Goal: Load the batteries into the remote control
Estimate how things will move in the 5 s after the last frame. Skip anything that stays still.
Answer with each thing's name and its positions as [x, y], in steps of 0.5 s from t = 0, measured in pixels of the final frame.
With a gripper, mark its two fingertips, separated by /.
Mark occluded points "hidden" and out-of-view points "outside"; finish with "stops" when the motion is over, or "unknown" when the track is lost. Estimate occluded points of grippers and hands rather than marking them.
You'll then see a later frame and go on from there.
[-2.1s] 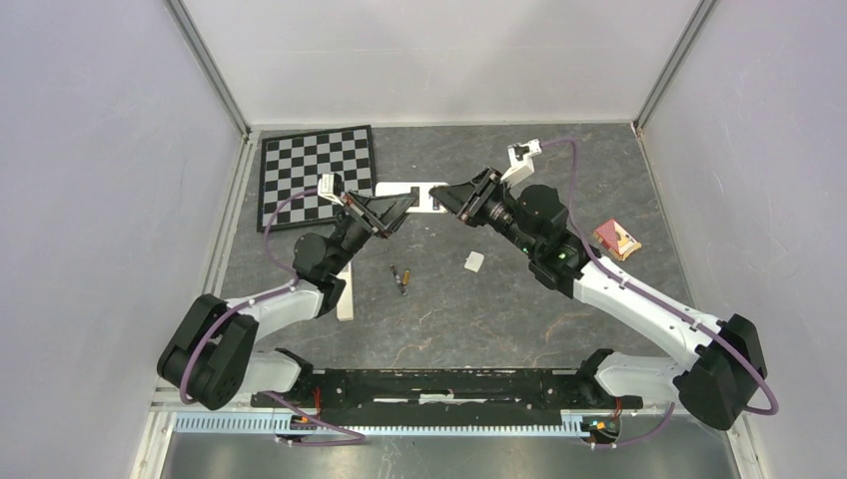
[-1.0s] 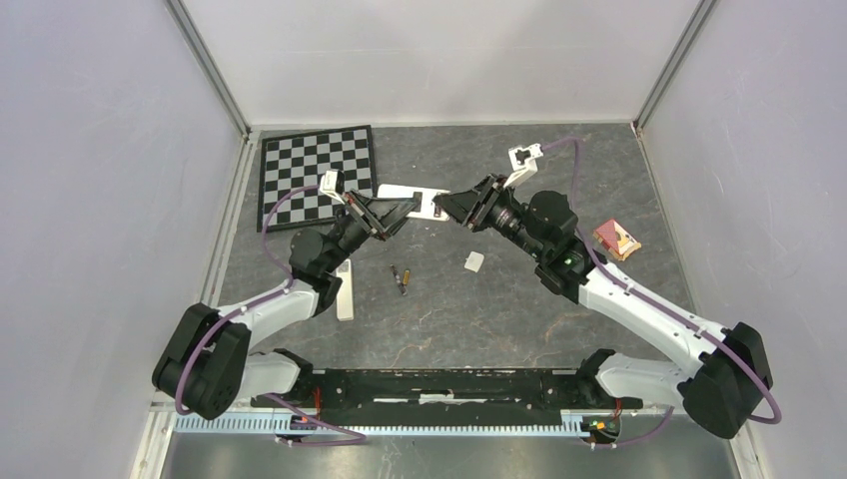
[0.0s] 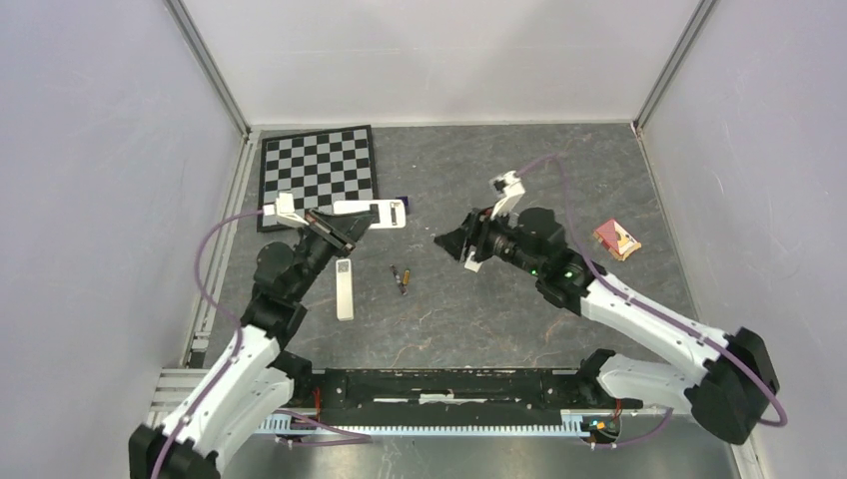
white remote control with red face: [369, 214] [329, 224] [311, 226] [310, 226] [310, 226] [319, 227] [356, 229] [403, 234] [414, 253] stops
black and gold battery: [406, 278] [406, 278] hidden hidden hidden hidden [426, 241] [421, 244] [422, 250] [424, 260] [426, 269]
robot's left gripper: [372, 212]/[374, 210] [329, 222]/[333, 219] [312, 225]/[316, 221] [311, 225]/[316, 222] [312, 226]/[316, 222] [317, 226]/[321, 222] [356, 226]/[360, 224] [404, 233]/[407, 232] [412, 256]/[414, 255] stops
robot's right gripper: [435, 239]/[452, 233] [416, 274]/[432, 268] [408, 270]/[420, 267] [400, 277]/[411, 273] [403, 276]/[410, 274] [413, 273]/[413, 273] [431, 237]/[431, 237] [421, 246]/[421, 246] [420, 254]/[420, 254] [424, 274]/[424, 274] [423, 280]/[422, 278]

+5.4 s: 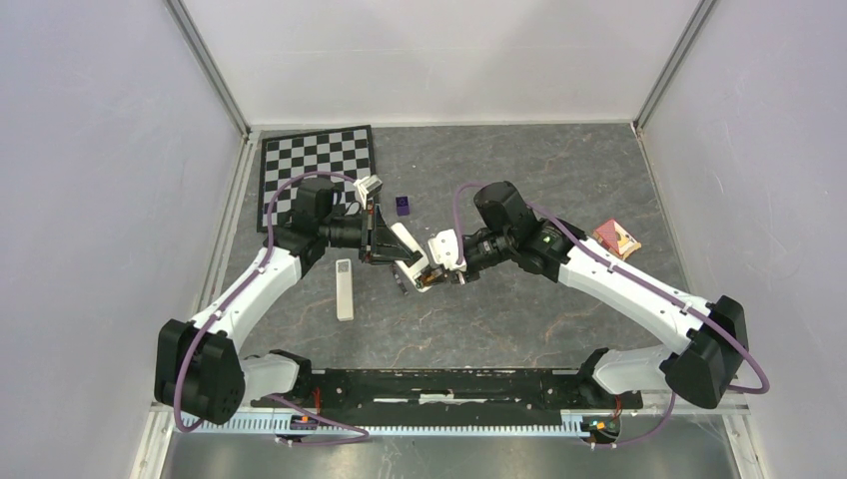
black and gold battery: [427, 277] hidden hidden hidden hidden hidden [425, 271] [424, 274] [424, 279] [427, 273] [420, 260]
robot's left gripper: [413, 259]/[415, 257] [414, 257]/[416, 255] [415, 254]/[417, 252] [415, 255]/[417, 253] [415, 255]/[417, 253] [415, 255]/[416, 253] [413, 256]/[414, 254] [413, 257]/[414, 255] [413, 258]/[414, 256] [413, 255]/[414, 253] [402, 243]/[405, 242]
robot's right gripper: [425, 283]/[422, 274] [430, 290]/[419, 248] [418, 268]/[434, 240] [418, 282]/[432, 259] [419, 283]/[431, 263] [421, 278]/[429, 265] [419, 287]/[429, 263] [421, 282]/[427, 266] [423, 276]/[427, 268] [423, 271]/[436, 250] [452, 238]/[478, 215]

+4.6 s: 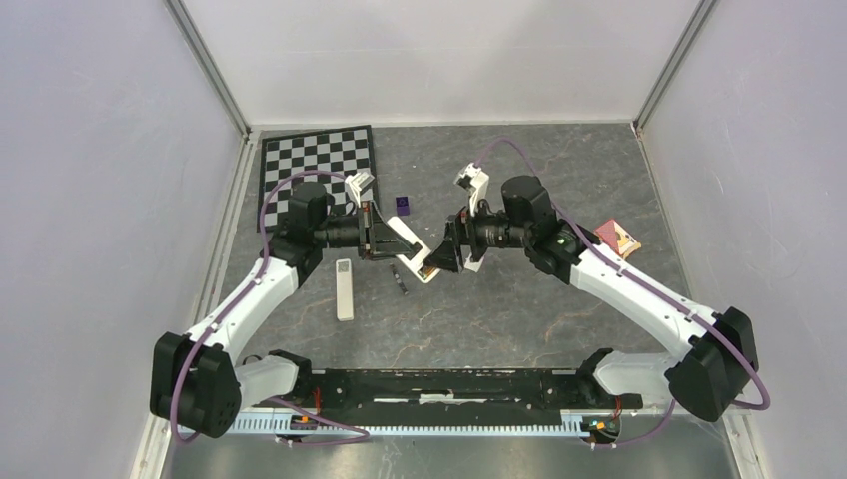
black and gold battery: [427, 271] [418, 257] [417, 265] [417, 265] [418, 265] [418, 265] [418, 266] [418, 266] [416, 264] [426, 265] [431, 262]
small white battery cover: [474, 262] [474, 262] hidden hidden hidden [474, 262] [474, 262] [474, 262] [474, 263] [466, 271] [451, 270]
robot's right gripper: [426, 260]/[442, 241] [459, 253]/[480, 227] [478, 278]/[492, 250] [472, 271]/[482, 245] [472, 270]/[481, 249] [476, 266]/[485, 250] [474, 267]/[482, 245] [476, 265]/[481, 251] [475, 266]/[480, 252] [473, 277]/[478, 263] [450, 279]/[455, 263]

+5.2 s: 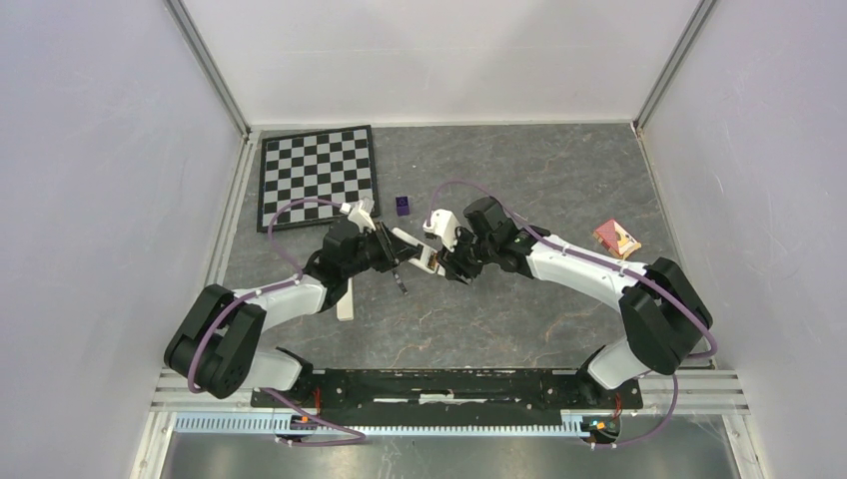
white remote control with red face: [417, 251] [417, 253] [418, 255] [418, 257] [418, 262] [418, 263] [419, 253] [420, 246] [420, 242] [419, 239] [413, 228]
small white battery cover: [443, 270] [437, 269] [433, 269] [432, 272] [433, 277] [434, 278] [437, 266] [439, 258] [440, 253] [440, 249] [434, 238]
robot's left gripper: [416, 251]/[420, 249] [419, 255]/[422, 253] [419, 255]/[423, 254] [420, 256]/[423, 255] [420, 264]/[423, 263] [419, 265]/[422, 263] [421, 254]/[422, 252] [423, 247]/[424, 244] [424, 244]/[425, 241] [423, 240]/[423, 237] [419, 230]/[419, 227]
robot's right gripper: [447, 274]/[453, 259] [441, 271]/[447, 255] [439, 272]/[445, 256] [437, 275]/[442, 259] [425, 271]/[430, 257] [422, 271]/[432, 251] [434, 247]/[458, 230] [445, 257]/[462, 257] [447, 248]/[453, 249] [446, 245]/[449, 245] [436, 231]/[440, 230]

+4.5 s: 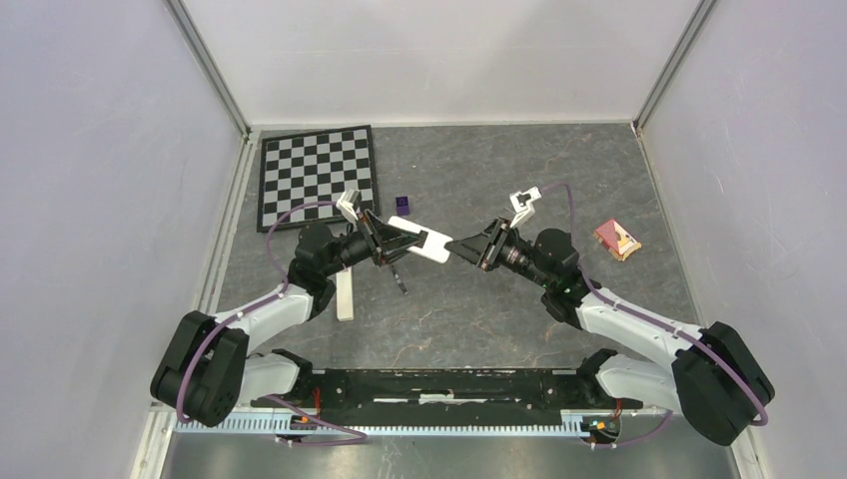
white remote control with red face: [420, 239] [413, 228] [422, 238] [420, 248] [417, 259] [414, 262] [422, 245] [470, 197] [533, 197] hidden hidden
small white battery cover: [441, 250] [434, 237] [441, 254] [437, 267] [433, 279] [428, 282] [436, 263] [464, 217] hidden hidden hidden
robot's left gripper: [423, 240]/[423, 237] [419, 230]/[419, 228] [425, 240]/[426, 238] [423, 252]/[423, 251] [419, 261]/[419, 261] [418, 264]/[418, 265] [412, 249]/[418, 258] [371, 247]/[395, 238] [357, 257]/[385, 245] stops
robot's right gripper: [446, 245]/[449, 245] [437, 231]/[440, 231] [429, 249]/[442, 238] [429, 254]/[437, 236] [429, 266]/[432, 240] [424, 279]/[422, 266] [420, 265]/[421, 263] [488, 206]/[491, 205] [569, 209]/[572, 208] [568, 221]/[571, 220] [546, 229]/[562, 222]

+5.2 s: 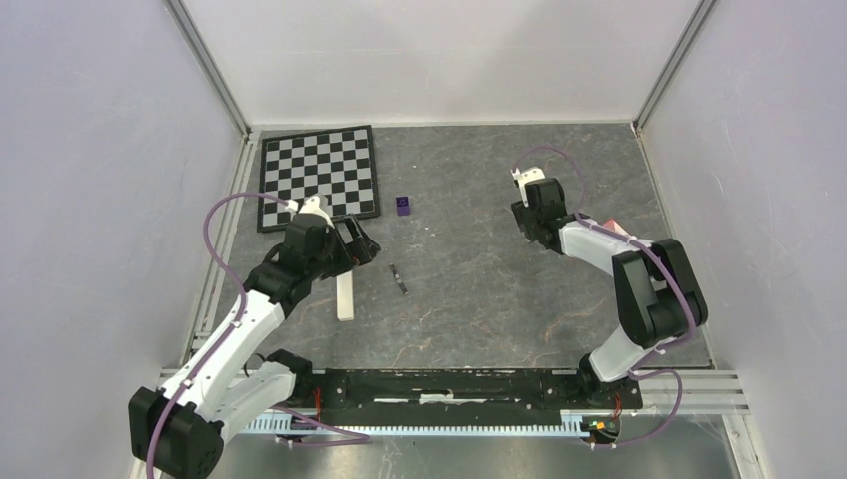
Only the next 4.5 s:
slim white remote control: [344, 290] [344, 290] [344, 290] [353, 283] [373, 268] [396, 266] [394, 265] [397, 247] [399, 234] [397, 246]
robot's left gripper: [345, 259]/[376, 247] [326, 284]/[358, 269] [336, 295]/[351, 289] [339, 293]/[353, 288] [367, 273]/[379, 267] [393, 271]/[402, 263] [391, 269]/[400, 262] [385, 272]/[408, 257] [409, 243]/[421, 240] [412, 237]/[413, 238]
robot's right gripper: [533, 229]/[555, 221] [507, 245]/[535, 238] [503, 261]/[526, 257] [480, 272]/[503, 263] [427, 279]/[447, 265] [398, 289]/[421, 277] [389, 285]/[404, 281] [399, 280]/[404, 279] [411, 263]/[413, 260] [415, 272]/[415, 270]

